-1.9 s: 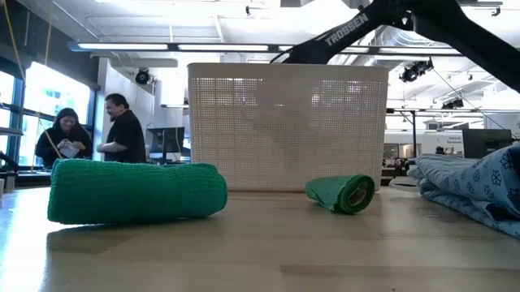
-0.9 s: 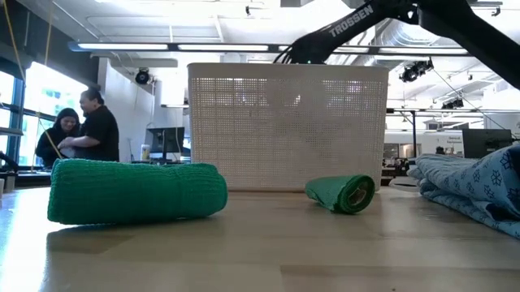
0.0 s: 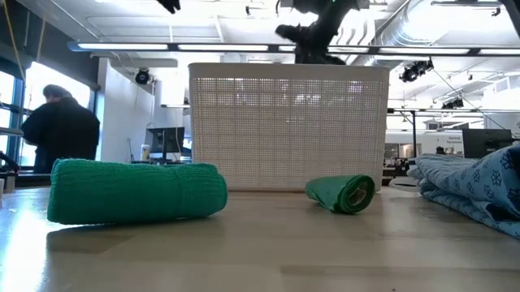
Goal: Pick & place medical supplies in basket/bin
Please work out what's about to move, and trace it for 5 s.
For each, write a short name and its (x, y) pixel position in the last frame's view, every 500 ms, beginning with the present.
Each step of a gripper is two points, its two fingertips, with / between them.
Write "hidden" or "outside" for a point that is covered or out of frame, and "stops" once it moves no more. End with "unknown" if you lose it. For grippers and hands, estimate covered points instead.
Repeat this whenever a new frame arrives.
white perforated basket: (288, 127) (288, 127) (288, 127) (288, 127) (288, 127) (288, 127) (288, 127) (288, 127) (289, 127) (294, 127) (299, 126)
blue translucent plastic case: hidden hidden hidden hidden hidden hidden hidden hidden (95, 177) (82, 179) (69, 180)
robot's left gripper: (171, 5)/(178, 1) (152, 16)/(159, 8) (104, 33)/(115, 26) (95, 55)/(108, 53) (111, 102)/(138, 96) (105, 152)/(137, 144) (113, 161)/(145, 153) (105, 158)/(129, 158) (84, 147)/(101, 151) (31, 144)/(49, 148) outside/(13, 123)
robot's right gripper: (292, 79)/(292, 80) (283, 55)/(283, 55) (297, 17)/(297, 17) outside outside (326, 2)/(326, 2) (314, 12)/(314, 12) (308, 16)/(308, 16) (311, 15)/(311, 15) (320, 9)/(320, 9) (321, 2)/(321, 3)

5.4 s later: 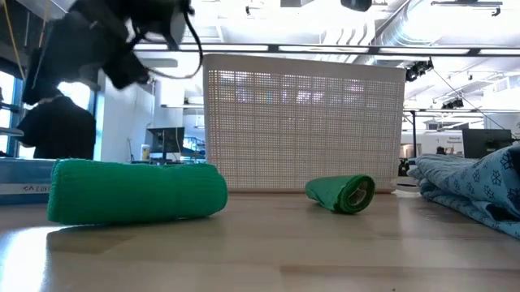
small green bandage roll: (340, 193) (340, 193) (340, 193) (340, 193) (340, 193) (340, 193) (340, 193) (339, 193) (336, 193) (348, 193) (368, 192)
blue translucent plastic case: (58, 182) (58, 182) (73, 184) (80, 185) (91, 186) (98, 187) (97, 187) (97, 187) (97, 187) (92, 187) (89, 187)
robot's left gripper: (22, 88)/(37, 76) outside/(10, 141) (29, 145)/(51, 122) (33, 134)/(48, 102) (66, 148)/(72, 122) (49, 133)/(62, 86) (62, 121)/(73, 68) (68, 134)/(86, 89) (73, 132)/(96, 87) (78, 132)/(103, 88) (50, 124)/(77, 77)
robot's right gripper: outside outside outside (208, 0)/(239, 29) (166, 55)/(201, 82) (171, 63)/(215, 93) (160, 132)/(202, 160) (196, 131)/(224, 163) (189, 151)/(215, 181) (179, 146)/(199, 176) (162, 121)/(180, 153)

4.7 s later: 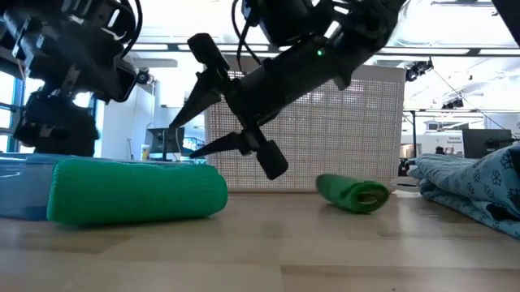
large teal-green bandage roll: (136, 192) (136, 192) (136, 192) (137, 193) (138, 193) (131, 193) (115, 192) (118, 193) (122, 193) stops
small green bandage roll: (353, 193) (379, 191) (390, 192) (396, 193) stops
blue translucent plastic case: (89, 187) (89, 187) (89, 187) (89, 187) (92, 173) (97, 150) (93, 144) (149, 100) (206, 55) (262, 11) (267, 72)
robot's left gripper: (94, 123)/(119, 77) (16, 138)/(43, 99) (1, 159)/(44, 138) (49, 149)/(92, 120) (68, 157)/(113, 123) (72, 158)/(115, 125) (62, 158)/(105, 123) (67, 98)/(99, 49) outside (172, 26)/outside (219, 2)/outside
robot's right gripper: (173, 127)/(188, 154) (170, 139)/(193, 173) (182, 155)/(224, 202) (174, 149)/(213, 198) (157, 147)/(194, 199) (140, 111)/(167, 165) (142, 123)/(158, 154) (157, 63)/(169, 89) outside/(231, 19) outside/(273, 15) (275, 75)/(282, 86)

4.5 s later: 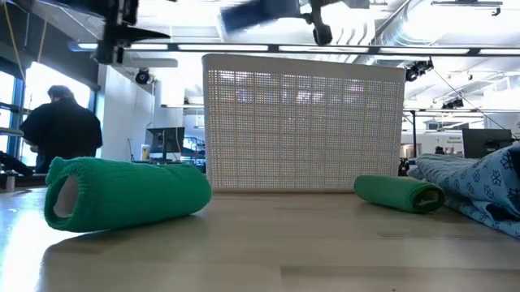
blue translucent plastic case: (262, 11) (267, 72) (272, 134) (266, 144) (264, 150) (266, 155) (268, 162) (271, 170) (272, 174) stops
robot's left gripper: (172, 26)/outside (219, 2)/outside outside outside outside outside outside stops
robot's right gripper: outside/(273, 15) (275, 75)/(282, 86) (260, 126)/(269, 137) (255, 133)/(266, 146) (248, 132)/(265, 149) (249, 125)/(267, 148) (265, 143)/(286, 162) (264, 144)/(285, 161) (255, 136)/(276, 156) (259, 135)/(277, 149) (282, 158)/(284, 159)

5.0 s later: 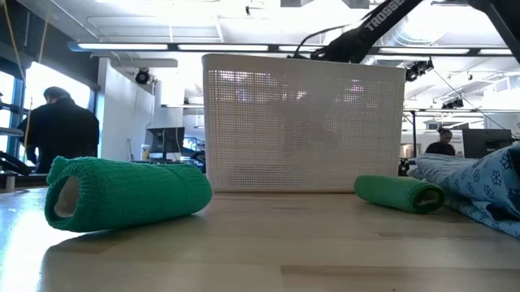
blue translucent plastic case: (272, 174) (266, 175) (259, 175) (253, 175) stops
robot's left gripper: outside outside outside outside outside outside (44, 9)/outside outside outside outside outside
robot's right gripper: (282, 158)/(284, 159) (287, 172)/(287, 172) (278, 177)/(279, 177) (273, 150)/(273, 150) (295, 154)/(295, 154) (290, 117)/(290, 118) (298, 68)/(298, 69) (308, 46)/(311, 51) (308, 43)/(311, 51) stops

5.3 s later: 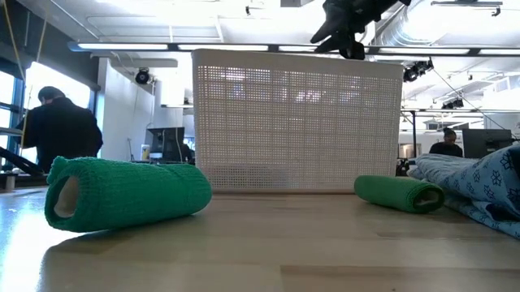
flat white plastic box: hidden (21, 191) (26, 191) (28, 191) (32, 191) (34, 191) stops
robot's left gripper: outside outside outside outside outside/(5, 175) outside outside (8, 104)/(23, 101) outside/(41, 126) outside/(29, 175) outside/(24, 174)
robot's right gripper: (311, 41)/(314, 50) (311, 41)/(313, 50) (311, 42)/(314, 50) (312, 43)/(315, 52) (313, 44)/(316, 53) (314, 45)/(317, 54) (314, 45)/(317, 54) (314, 45)/(317, 54) (315, 46)/(317, 54) (319, 47)/(321, 56) (320, 49)/(323, 57)

